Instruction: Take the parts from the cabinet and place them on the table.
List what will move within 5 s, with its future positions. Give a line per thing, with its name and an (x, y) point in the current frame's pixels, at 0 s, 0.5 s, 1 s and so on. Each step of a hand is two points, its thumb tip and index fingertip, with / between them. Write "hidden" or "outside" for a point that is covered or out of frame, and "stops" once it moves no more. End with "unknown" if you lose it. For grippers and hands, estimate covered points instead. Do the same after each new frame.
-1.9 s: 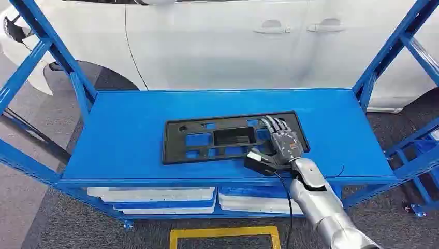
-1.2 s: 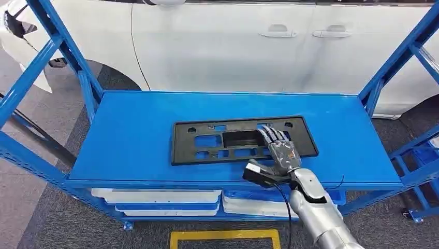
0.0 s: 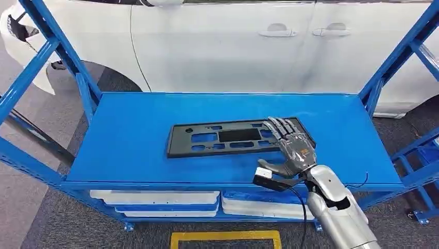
black license plate bracket: (240, 138) (233, 139) (230, 139) (228, 138) (227, 138) (226, 138) (224, 138) (222, 138) (232, 141) (232, 139) (224, 133)
right robot hand: (259, 161)/(264, 122) (254, 172)/(260, 133) (252, 175)/(255, 135) (250, 176)/(249, 135) (249, 171)/(243, 133) (248, 166)/(237, 130) (241, 160)/(232, 128) (235, 154)/(228, 127) (238, 151)/(233, 138) (237, 149)/(232, 137) (236, 145)/(231, 132)

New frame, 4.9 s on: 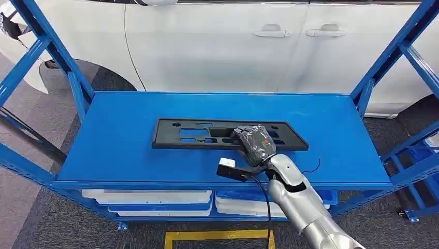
black license plate bracket: (228, 134) (208, 128) (181, 95) (192, 61) (196, 58) (194, 56) (192, 57) (193, 58) (193, 59) (196, 61) (218, 58)
right robot hand: (237, 146)/(233, 133) (230, 143)/(226, 129) (220, 125)/(223, 113) (215, 93)/(224, 81) (219, 87)/(228, 76) (217, 86)/(226, 75) (216, 87)/(224, 76) (217, 88)/(225, 78) (218, 89)/(226, 79) (220, 92)/(228, 82) (233, 91)/(241, 82)

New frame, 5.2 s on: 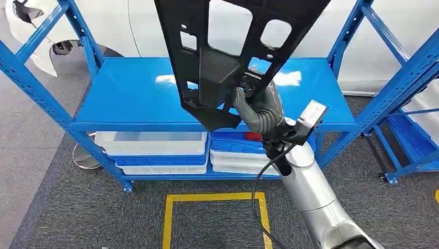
black license plate bracket: (226, 56) (241, 107) (257, 158) (272, 209) (273, 209) (272, 204) (269, 177) (272, 153) (265, 142) (259, 135) (257, 138)
right robot hand: (238, 90)/(246, 83) (250, 134)/(258, 128) (263, 178)/(270, 174) (275, 221)/(283, 219) (276, 222)/(283, 219) (275, 212)/(282, 209) (276, 191)/(275, 178) (277, 166)/(270, 152) (273, 155)/(265, 141) (269, 149)/(260, 135) (269, 152)/(260, 138)

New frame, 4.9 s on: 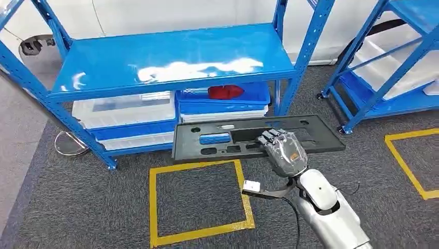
black license plate bracket: (256, 138) (261, 136) (265, 140) (273, 139) (274, 142) (275, 145) (272, 145) (276, 143) (277, 148) (276, 148) (274, 145)
right robot hand: (268, 152)/(259, 138) (272, 150)/(263, 136) (276, 152)/(267, 138) (282, 151)/(274, 138) (283, 154)/(275, 140) (284, 157)/(276, 143) (282, 157)/(274, 143) (285, 155)/(277, 141) (285, 161)/(277, 148) (284, 161)/(276, 147) (283, 157)/(275, 143)

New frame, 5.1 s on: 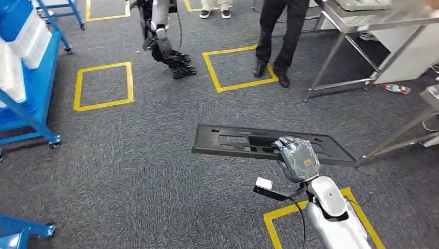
black license plate bracket: (272, 144) (280, 128) (287, 112) (293, 99) (292, 105) (295, 111) (296, 118) (297, 114) (299, 115) (302, 118) (303, 119)
right robot hand: (282, 156)/(274, 142) (287, 140)/(279, 126) (293, 123)/(285, 109) (296, 111)/(289, 97) (295, 116)/(287, 102) (298, 122)/(291, 109) (299, 128)/(292, 115) (300, 124)/(293, 110) (301, 124)/(294, 110) (303, 126)/(296, 112) (304, 127)/(297, 114)

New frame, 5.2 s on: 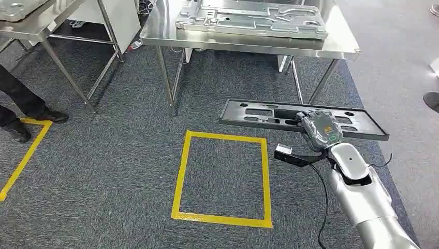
black license plate bracket: (303, 120) (303, 117) (303, 116) (303, 116) (302, 118) (305, 118) (305, 115) (309, 108) (317, 90) (323, 84) (325, 85)
right robot hand: (304, 128)/(297, 115) (305, 125)/(298, 111) (305, 123)/(298, 110) (305, 122)/(298, 109) (303, 124)/(296, 111) (306, 123)/(299, 111) (306, 121)/(299, 109) (309, 117)/(303, 103) (315, 104)/(309, 89) (322, 99)/(317, 83) (324, 100)/(318, 83)

